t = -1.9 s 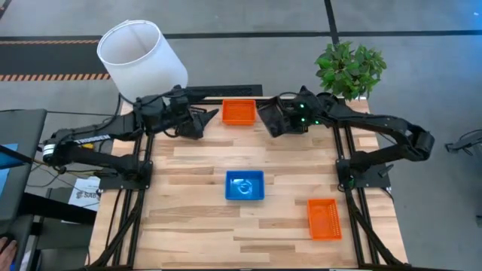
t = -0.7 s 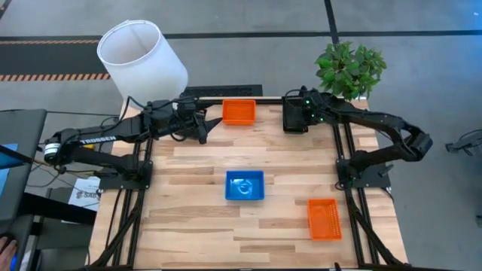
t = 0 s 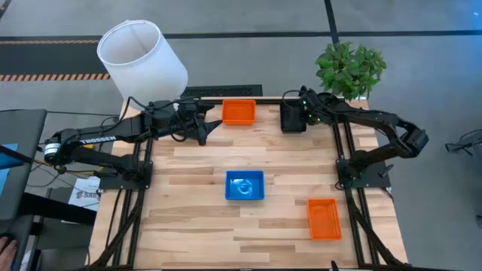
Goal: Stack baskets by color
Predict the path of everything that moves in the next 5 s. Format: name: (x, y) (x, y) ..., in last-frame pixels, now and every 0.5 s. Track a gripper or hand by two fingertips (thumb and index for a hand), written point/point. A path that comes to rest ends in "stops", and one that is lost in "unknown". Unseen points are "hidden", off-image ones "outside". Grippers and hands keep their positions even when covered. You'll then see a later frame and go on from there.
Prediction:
orange plastic basket: (324, 219) (324, 219) (324, 219) (324, 219) (324, 219) (324, 219) (323, 220) (323, 220) (298, 204) (270, 159) (258, 111)
robot's left gripper: (214, 107)/(222, 120) (213, 110)/(221, 124) (196, 124)/(207, 134) (197, 132)/(207, 142) (205, 132)/(214, 142) (208, 131)/(217, 141) (208, 131)/(217, 141) (207, 131)/(217, 141) (208, 132)/(218, 142) (212, 136)/(221, 145) (200, 134)/(210, 144)
robot's right gripper: (300, 118)/(305, 118) (297, 116)/(305, 116) (282, 120)/(290, 119) (272, 162)/(274, 158) (305, 205)/(304, 198) (321, 205)/(321, 200) (319, 202)/(319, 198) (318, 205)/(318, 204) (302, 190)/(302, 190) (280, 151)/(280, 151) (269, 110)/(269, 110)

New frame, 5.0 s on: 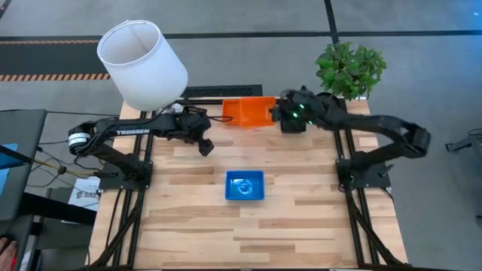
orange plastic basket: (258, 111) (245, 108) (243, 102) (242, 105) (242, 105) (241, 109) stops
robot's left gripper: (200, 134)/(210, 144) (193, 132)/(202, 143) (190, 133)/(200, 144) (192, 132)/(202, 143) (192, 132)/(202, 143) (192, 132)/(202, 143) (192, 132)/(202, 142) (190, 133)/(200, 144) (185, 129)/(197, 137) (187, 132)/(199, 138) (194, 128)/(206, 134)
robot's right gripper: (269, 110)/(269, 110) (248, 103)/(249, 103) (255, 104)/(255, 104) (255, 106)/(255, 106) (254, 106)/(256, 106) (253, 105)/(257, 106) (247, 102)/(255, 103) (246, 100)/(252, 99) (267, 131)/(271, 123) (274, 137)/(278, 128) (272, 139)/(276, 129)

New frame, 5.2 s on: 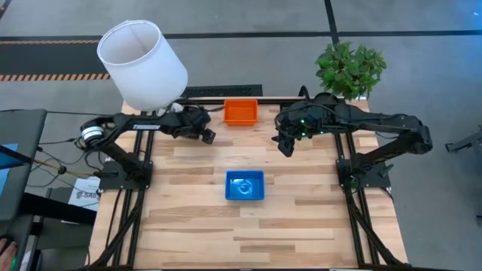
black plastic basket: (191, 120) (193, 121) (208, 123) (229, 124) (241, 125) (246, 125) (251, 125) (265, 126) (280, 128) (291, 124) (296, 115)
robot's left gripper: (196, 128)/(208, 134) (199, 134)/(205, 137) (202, 133)/(202, 133) (224, 143)/(224, 143) (232, 138)/(232, 138) (239, 137)/(239, 137) (241, 139)/(242, 142) (243, 121)/(245, 138) (225, 111)/(229, 126) (226, 116)/(230, 129) (226, 117)/(229, 130)
robot's right gripper: (272, 139)/(276, 129) (273, 141)/(278, 131) (279, 148)/(283, 137) (279, 125)/(287, 119) (261, 123)/(269, 120) (256, 125)/(264, 122) (259, 124)/(260, 123) (269, 119)/(269, 119) (284, 117)/(284, 117) (292, 108)/(292, 108) (296, 99)/(296, 99)

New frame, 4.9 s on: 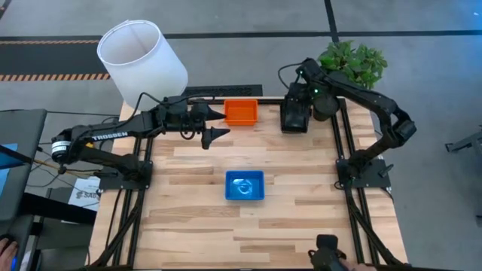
hand on the right: (346, 269)/(340, 259) (343, 268)/(337, 254) (342, 267)/(334, 248) (341, 266)/(333, 245) outside outside outside outside outside outside outside
robot's left gripper: (226, 117)/(229, 129) (226, 118)/(229, 130) (226, 117)/(229, 130) (225, 118)/(228, 132) (223, 121)/(226, 135) (221, 114)/(223, 129) (209, 115)/(211, 128) (205, 132)/(205, 136) (195, 140)/(195, 140) (192, 141)/(192, 141) (188, 138)/(188, 138)
robot's right gripper: (296, 99)/(296, 99) (294, 100)/(295, 99) (294, 102)/(294, 98) (289, 107)/(289, 97) (281, 141)/(282, 133) (279, 151)/(280, 146) (279, 151)/(279, 146) (288, 140)/(288, 136) (296, 139)/(296, 135) (296, 143)/(296, 140) (304, 140)/(305, 136)

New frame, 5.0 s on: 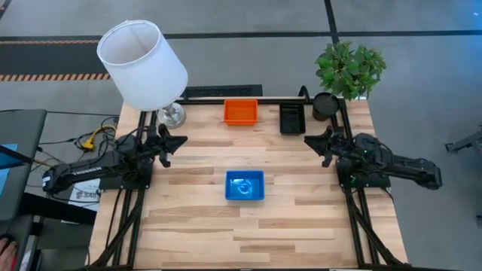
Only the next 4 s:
robot's right gripper: (304, 140)/(305, 136) (301, 149)/(301, 147) stops

